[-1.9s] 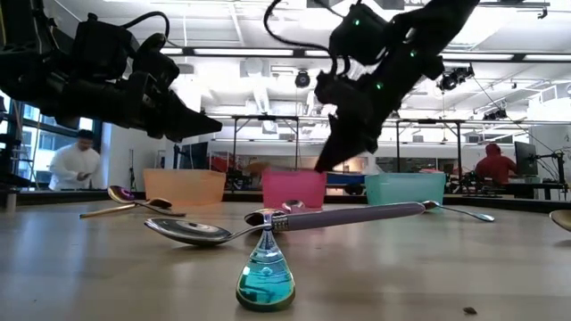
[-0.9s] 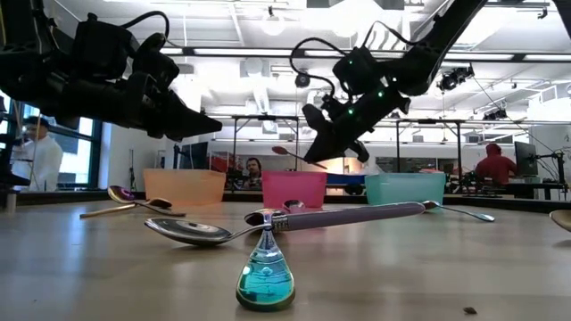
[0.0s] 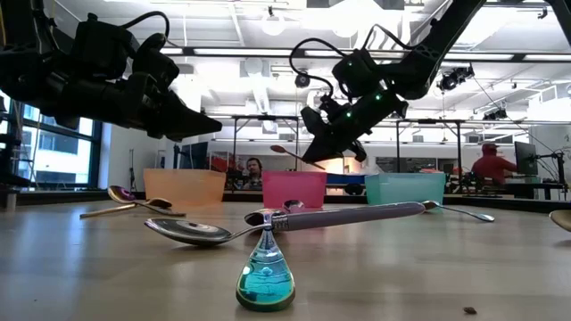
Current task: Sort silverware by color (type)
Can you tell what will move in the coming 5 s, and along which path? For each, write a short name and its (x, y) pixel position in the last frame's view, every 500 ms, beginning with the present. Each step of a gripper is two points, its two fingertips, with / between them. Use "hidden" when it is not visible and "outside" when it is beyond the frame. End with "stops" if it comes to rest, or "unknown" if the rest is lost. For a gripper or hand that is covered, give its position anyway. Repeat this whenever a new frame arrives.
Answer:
small pink spoon: (296, 158) (296, 171) hidden hidden hidden hidden hidden hidden hidden hidden hidden
robot's left gripper: (221, 127)/(221, 127) (221, 127)/(221, 127) (220, 128)/(220, 128) (219, 134)/(219, 134) (244, 146)/(244, 146) (254, 169)/(254, 169) (269, 178)/(269, 178) (264, 170)/(264, 170) (260, 145)/(260, 145) (245, 129)/(245, 129) (239, 138)/(239, 138)
robot's right gripper: (304, 159)/(304, 159) (306, 174)/(306, 174) (304, 173)/(308, 175) (327, 157)/(327, 157) (345, 171)/(345, 171) (339, 168)/(339, 168) (345, 171)/(345, 171) (339, 182)/(339, 182) (325, 169)/(325, 169) (320, 163)/(320, 163) (314, 157)/(314, 157)

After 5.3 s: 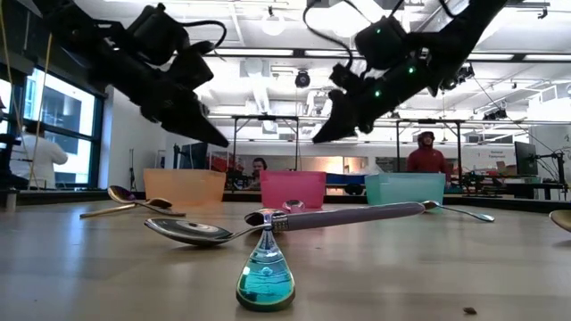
iridescent purple spoon: (143, 202) (143, 202) (143, 202) (144, 203) (145, 203) (149, 199) (162, 180) (176, 160) (183, 160) (182, 173) (181, 185)
robot's left gripper: (227, 144)/(227, 144) (189, 168)/(187, 168) (149, 178)/(139, 177) (152, 185)/(138, 185) (144, 210)/(131, 212) (149, 206)/(147, 206) (168, 190)/(167, 190) (205, 137)/(205, 137) (204, 154)/(204, 154) (200, 165)/(201, 165) (198, 168)/(199, 168)
robot's right gripper: (313, 140)/(313, 140) (322, 149)/(322, 149) (327, 152)/(327, 152) stops

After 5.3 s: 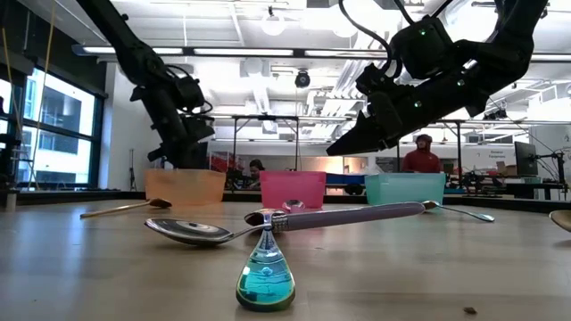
robot's left gripper: (196, 176)/(196, 176) (197, 163)/(200, 162) (227, 117)/(228, 117) (242, 113)/(242, 113) (235, 122)/(235, 122) (235, 122)/(235, 122) (235, 122)/(235, 122) (235, 122)/(235, 122) (236, 119)/(236, 118) (238, 116)/(238, 115) (239, 113)/(239, 113)
robot's right gripper: (328, 153)/(328, 153) (328, 153)/(328, 153) (328, 152)/(328, 152) (328, 152)/(328, 152) (355, 98)/(357, 99) (384, 116)/(388, 119) (384, 115)/(388, 118) (382, 111)/(385, 116) (374, 108)/(375, 115) (363, 126)/(358, 134) (373, 174)/(355, 180)

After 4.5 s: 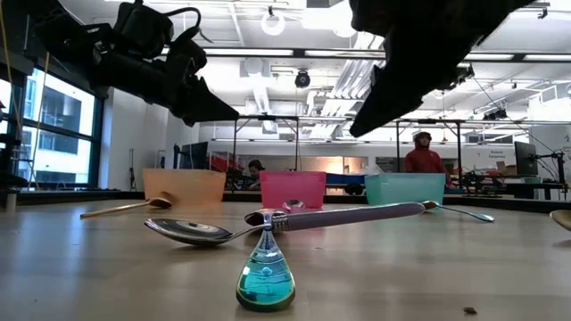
grey-handled silver spoon: (285, 223) (285, 223) (287, 220) (298, 205) (336, 158) (382, 155) (412, 169) hidden hidden hidden hidden
iridescent blue-green spoon: (266, 260) (266, 260) (263, 259) (253, 257) (241, 252) (236, 251) stops
robot's left gripper: (238, 116)/(238, 115) (239, 113)/(239, 113) (239, 112)/(239, 111) (239, 111)/(239, 111) (239, 111)/(239, 111) (238, 115)/(238, 115) (235, 109)/(236, 109) (234, 114)/(234, 114) (238, 114)/(238, 114) (228, 120)/(227, 120) (170, 148)/(160, 144)
robot's right gripper: (363, 126)/(358, 134) (373, 174)/(355, 180) (405, 248)/(383, 238) (369, 216)/(366, 215) (348, 157)/(348, 156) (408, 159)/(411, 159) (425, 187)/(428, 187) (419, 185)/(425, 185) (371, 144)/(374, 145) (344, 99)/(344, 99) (350, 93)/(350, 93)

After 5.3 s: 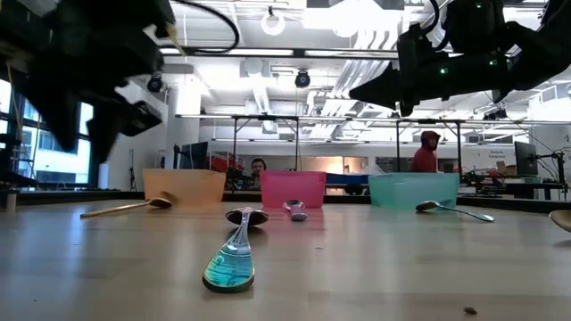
grey-handled silver spoon: hidden hidden hidden hidden hidden (100, 207) (202, 145) (255, 106) (279, 104) (302, 108) (333, 108)
robot's left gripper: (101, 160)/(73, 149) (54, 137)/(7, 120) outside outside outside (44, 221)/(42, 221) (208, 152)/(208, 151) (254, 102)/(254, 102) (272, 113)/(272, 113) (271, 115)/(271, 114) (266, 122)/(267, 118)
robot's right gripper: (350, 93)/(350, 93) (350, 98)/(350, 98) (350, 98)/(350, 98) (351, 103)/(351, 103) (351, 105)/(351, 105) (351, 105)/(351, 105) (351, 105)/(351, 105) (316, 86)/(319, 97) (268, 79)/(273, 92) (277, 91)/(277, 91) (328, 86)/(328, 86)

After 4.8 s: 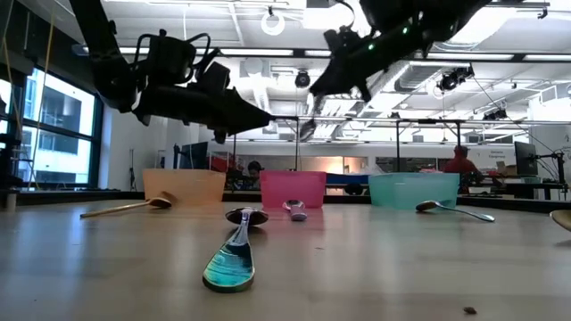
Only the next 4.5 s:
grey-handled silver spoon: (315, 111) (371, 121) (415, 156) (414, 178) hidden hidden hidden hidden hidden hidden
robot's left gripper: (268, 121)/(269, 117) (265, 122)/(266, 119) (266, 121)/(266, 120) (266, 121)/(266, 121) (265, 123)/(265, 123) (265, 125)/(265, 125) (265, 125)/(265, 125) (265, 124)/(265, 124) (258, 120)/(258, 119) (207, 157)/(207, 157)
robot's right gripper: (310, 92)/(311, 92) (360, 98)/(360, 99) (400, 144)/(400, 144) (394, 170)/(398, 171) (382, 137)/(385, 138) (404, 124)/(406, 125) (512, 117)/(524, 122) outside (370, 183)/(371, 183) (318, 150)/(318, 150)

